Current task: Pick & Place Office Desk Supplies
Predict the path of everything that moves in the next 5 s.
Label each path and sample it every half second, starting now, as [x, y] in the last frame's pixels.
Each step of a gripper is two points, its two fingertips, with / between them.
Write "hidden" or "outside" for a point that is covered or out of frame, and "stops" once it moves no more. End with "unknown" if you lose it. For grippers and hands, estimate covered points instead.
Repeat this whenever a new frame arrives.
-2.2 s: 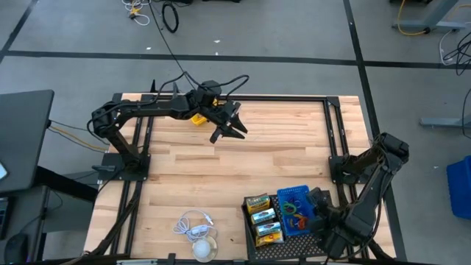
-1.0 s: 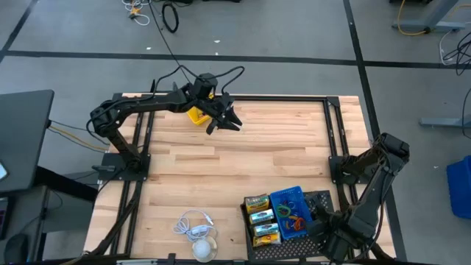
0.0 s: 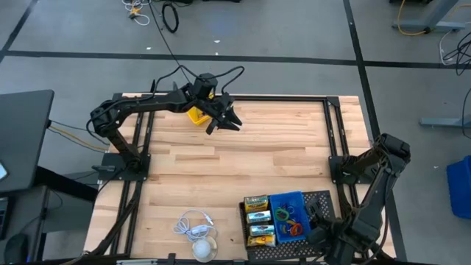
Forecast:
white bulb lamp with cord: [204, 248] [204, 248] [204, 248] [204, 248] [204, 248] [208, 247] [210, 247] [212, 247] [214, 248] stops
robot's left gripper: [242, 125]/[240, 130] [235, 110]/[235, 116] [204, 108]/[207, 113] [202, 108]/[207, 117] [204, 112]/[208, 120] [207, 107]/[211, 116] [208, 110]/[211, 119] [212, 109]/[214, 117] [214, 114]/[215, 117] [213, 115]/[213, 116] [213, 111]/[214, 119]
robot's right gripper: [306, 226]/[306, 226] [315, 202]/[315, 202] [306, 193]/[306, 188] [302, 181]/[302, 169] [299, 165]/[300, 153] stops

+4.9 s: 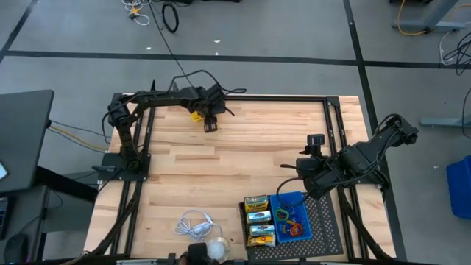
yellow basket with rubber bands: [207, 108] [207, 108] [213, 113] [220, 118] [227, 123] [232, 130] [237, 138] [238, 141] stops
robot's left gripper: [213, 113]/[214, 120] [212, 112]/[213, 119] [217, 121]/[217, 121] [223, 126]/[223, 127] [224, 134]/[224, 135] [228, 142]/[228, 143] [229, 153]/[229, 153] [230, 153]/[229, 154] stops
robot's right gripper: [300, 165]/[300, 153] [300, 165]/[300, 153] [301, 167]/[300, 154] [302, 168]/[300, 155] [299, 173]/[295, 161] [281, 166]/[276, 155] [273, 159]/[267, 148] [260, 159]/[253, 149] [256, 154]/[249, 144] [254, 152]/[251, 149] [255, 151]/[255, 150]

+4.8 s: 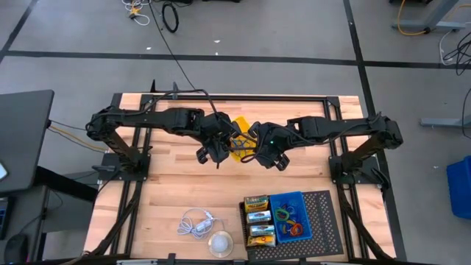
yellow basket with rubber bands: [240, 139] [243, 138] [255, 134] [281, 140] [305, 159] [322, 179] [330, 192] [331, 208] [327, 217] [323, 226] [323, 226]
robot's left gripper: [233, 153]/[233, 153] [235, 151]/[233, 153] [225, 143]/[220, 150] [219, 142]/[214, 149] [219, 142]/[214, 149] [219, 142]/[214, 149] [219, 141]/[215, 149] [220, 137]/[216, 145] stops
robot's right gripper: [253, 150]/[253, 150] [257, 150]/[257, 150] [263, 149]/[263, 149] [289, 154]/[289, 154] [310, 177]/[310, 177] [326, 198]/[326, 198] [337, 213]/[337, 212] [338, 230]/[338, 230] [336, 244]/[336, 243] [335, 249]/[335, 248] [337, 252]/[335, 245]

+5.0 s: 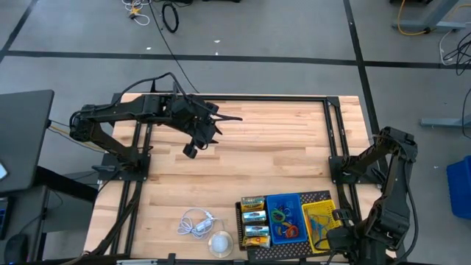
robot's left gripper: [222, 135]/[218, 143] [232, 137]/[228, 146] [210, 106]/[208, 117] [195, 123]/[191, 131] [193, 131]/[189, 139] [197, 122]/[196, 129] [197, 127]/[194, 135] [201, 128]/[199, 135] [208, 128]/[205, 136] stops
robot's right gripper: [337, 252]/[335, 245] [330, 247]/[328, 240] [343, 212]/[337, 205] [357, 202]/[351, 195] [347, 208]/[341, 201] [337, 196]/[333, 188] [360, 223]/[352, 217] [367, 209]/[360, 206] [344, 216]/[338, 212] [315, 191]/[312, 185] [297, 166]/[297, 160]

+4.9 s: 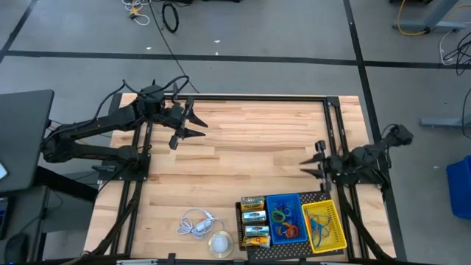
robot's left gripper: [209, 127]/[206, 135] [209, 124]/[207, 132] [208, 126]/[206, 134] [205, 135]/[201, 142] [210, 120]/[209, 127] [208, 129]/[207, 137] [204, 157]/[201, 165] [191, 169]/[188, 175] [190, 159]/[189, 166] [185, 158]/[183, 165] [186, 153]/[185, 160]

